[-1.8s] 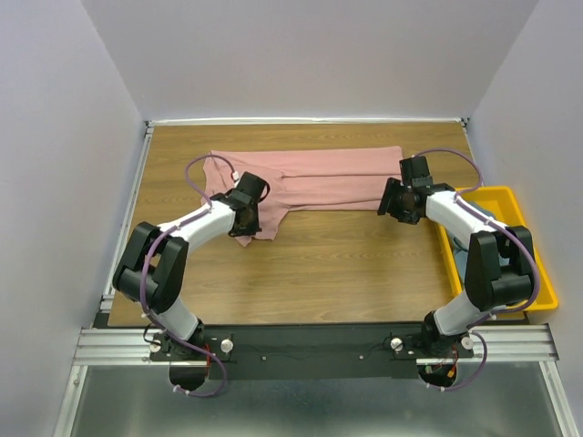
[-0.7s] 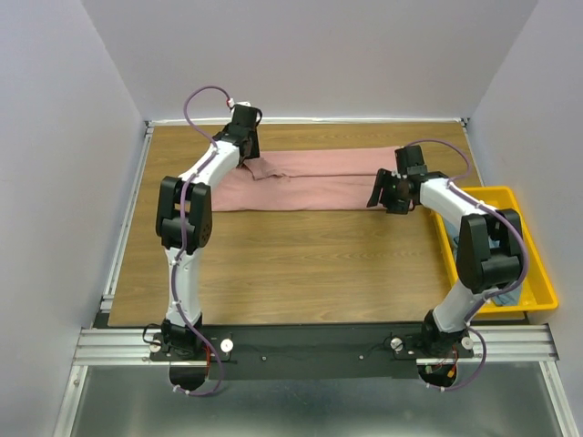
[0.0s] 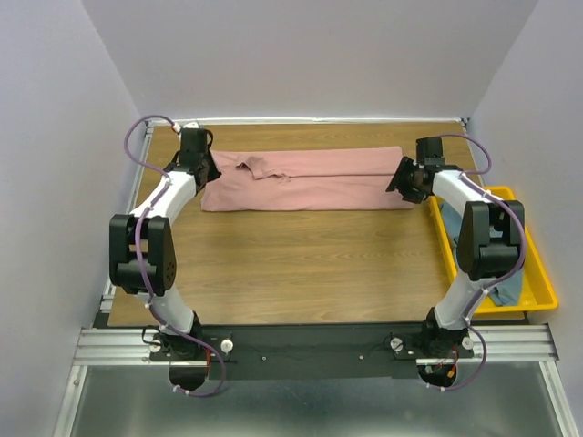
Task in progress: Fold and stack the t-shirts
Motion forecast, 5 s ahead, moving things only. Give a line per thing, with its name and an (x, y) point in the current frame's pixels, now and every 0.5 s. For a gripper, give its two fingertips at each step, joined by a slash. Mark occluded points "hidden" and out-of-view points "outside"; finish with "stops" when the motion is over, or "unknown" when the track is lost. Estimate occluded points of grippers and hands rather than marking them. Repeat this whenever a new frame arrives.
pink t-shirt: (305, 179) (305, 183) (302, 209) stops
robot's left gripper: (208, 174)/(213, 173) (208, 200)/(210, 199) (198, 233)/(201, 232) (210, 205)/(217, 200) (221, 198)/(226, 194) (222, 198)/(228, 193) (229, 198)/(235, 194) (232, 191)/(232, 191) (227, 184)/(227, 184) stops
robot's right gripper: (388, 190)/(402, 198) (390, 193)/(402, 201) (394, 219)/(408, 228) (349, 199)/(361, 201) (277, 206)/(286, 207) (252, 205)/(262, 209) (249, 205)/(258, 211) (252, 209)/(260, 213) (248, 209)/(257, 206) (242, 211)/(249, 205) (248, 214)/(250, 213)

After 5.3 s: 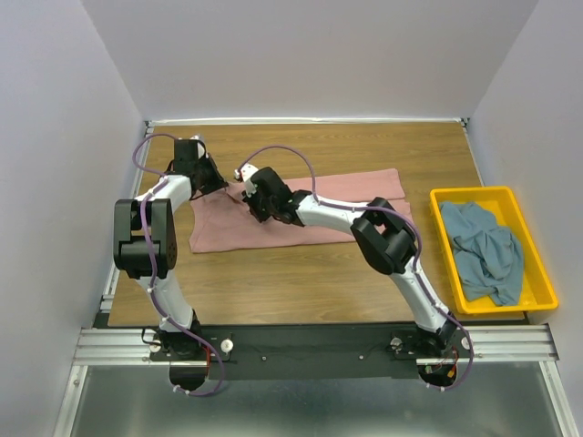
pink t-shirt: (302, 211) (302, 211) (302, 211) (302, 211) (302, 211) (302, 211) (301, 210) (299, 208) (299, 208) (312, 184) (339, 178)
robot's left gripper: (227, 183)/(227, 183) (226, 181)/(226, 181) (224, 188)/(224, 188) (224, 211)/(224, 211) (220, 215)/(220, 215) (212, 226)/(219, 224) (228, 198)/(229, 198) (235, 196)/(236, 196) (202, 167)/(216, 162) (184, 193)/(205, 187) (180, 195)/(205, 191)
robot's right gripper: (251, 212)/(251, 212) (257, 196)/(257, 196) (265, 208)/(265, 208) (265, 221)/(265, 221) (264, 233)/(269, 228) (264, 215)/(269, 211) (258, 211)/(262, 209) (280, 213)/(285, 212) (257, 215)/(263, 211) (259, 188)/(268, 184) (320, 159)/(335, 156)

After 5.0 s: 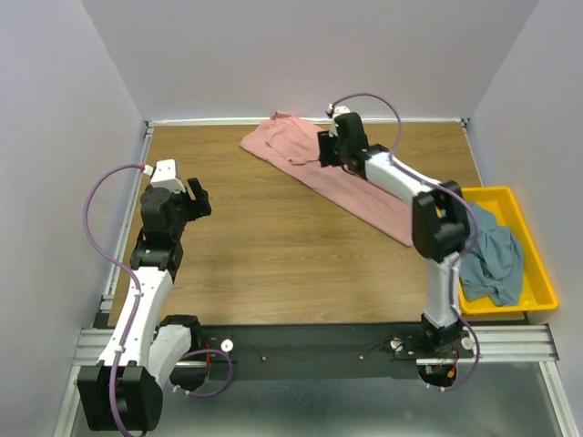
pink t-shirt: (339, 178) (339, 178) (322, 198) (304, 220) (301, 221) stops
robot's left gripper: (180, 195)/(205, 191) (182, 188)/(207, 186) (164, 194)/(194, 186) (178, 187)/(209, 182) (214, 190)/(244, 190) (247, 221)/(273, 221) (260, 273)/(286, 270) (250, 292)/(275, 290) (254, 301)/(271, 300) (256, 307)/(265, 307) (265, 309)/(265, 309)
robot's right gripper: (320, 159)/(335, 156) (379, 217)/(386, 218) (333, 242)/(339, 241) (284, 279)/(291, 276) (338, 284)/(347, 283) (320, 296)/(328, 294) (345, 297)/(357, 296) (345, 303)/(356, 302) (348, 303)/(348, 303) stops

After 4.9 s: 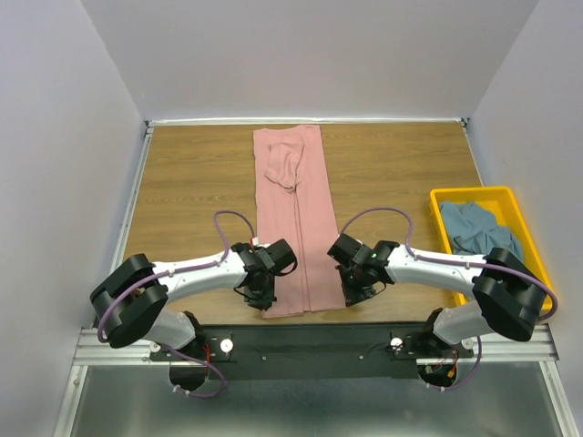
pink t-shirt: (297, 222) (300, 232) (295, 206) (294, 198) (293, 192) (293, 192) (293, 193) (292, 196) (291, 201) stops
robot's left gripper: (263, 308)/(265, 308) (270, 318)/(270, 318) (265, 244)/(265, 244) (252, 201)/(252, 201) (253, 202)/(253, 202) (256, 195)/(266, 194) (282, 241)/(284, 241) (285, 250)/(287, 250) (279, 258)/(281, 258) stops
robot's right gripper: (348, 303)/(348, 303) (354, 315)/(354, 315) (340, 230)/(340, 230) (334, 197)/(334, 197) (331, 194)/(331, 194) (325, 194)/(329, 194) (298, 210)/(299, 210) (296, 207)/(297, 207) (293, 179)/(296, 178) (296, 224)/(298, 223) (282, 183)/(285, 182)

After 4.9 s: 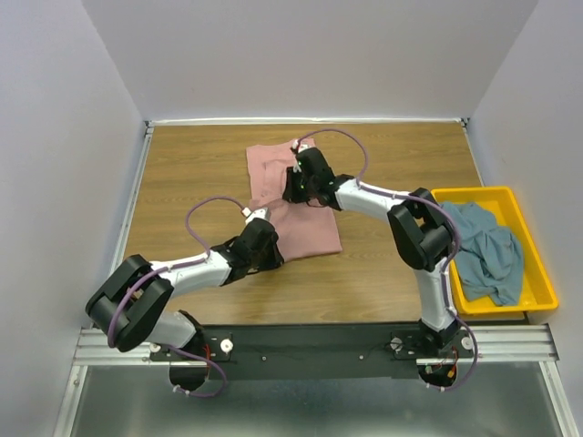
robot's left gripper: (281, 260)/(283, 260) (276, 245)/(278, 244) (269, 254)/(269, 254) (264, 223)/(264, 223) (262, 205)/(262, 205) (250, 194)/(265, 190) (252, 252)/(273, 249) (253, 258)/(274, 255) (252, 260)/(273, 257) (255, 255)/(269, 254) (261, 258)/(272, 257)
robot's right gripper: (284, 197)/(286, 196) (305, 203)/(310, 203) (328, 244)/(332, 246) (325, 193)/(329, 195) (318, 192)/(322, 195) (339, 185)/(347, 189) (344, 247)/(358, 247) (336, 251)/(350, 250) (338, 251)/(338, 251) stops

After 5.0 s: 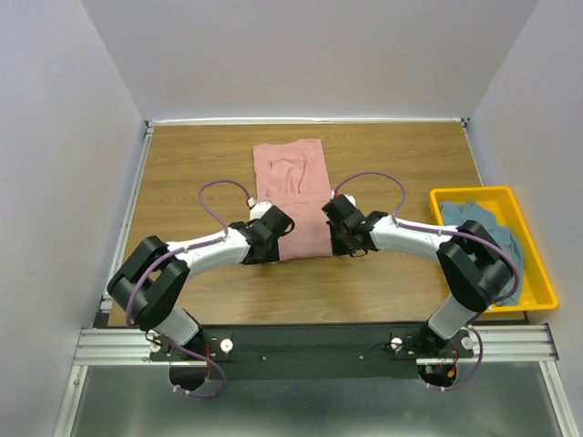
pink t-shirt: (297, 202) (295, 216) (295, 233) (292, 245) (284, 236) (283, 234) (283, 232) (282, 232) (284, 220) stops
robot's left gripper: (261, 258)/(272, 257) (273, 266)/(273, 266) (282, 357)/(282, 357) (262, 250)/(262, 250) (243, 237)/(243, 237) (237, 236)/(237, 236) (225, 221)/(239, 214) (242, 234)/(242, 234) (239, 207)/(239, 207) (253, 195)/(259, 192) (263, 243)/(264, 243)
robot's right gripper: (337, 252)/(337, 252) (339, 257)/(339, 257) (365, 320)/(365, 320) (331, 213)/(331, 213) (297, 190)/(297, 190) (290, 193)/(295, 191) (305, 191)/(316, 190) (271, 203)/(277, 203) (281, 187)/(286, 190) (300, 185)/(304, 188) (316, 235)/(319, 240)

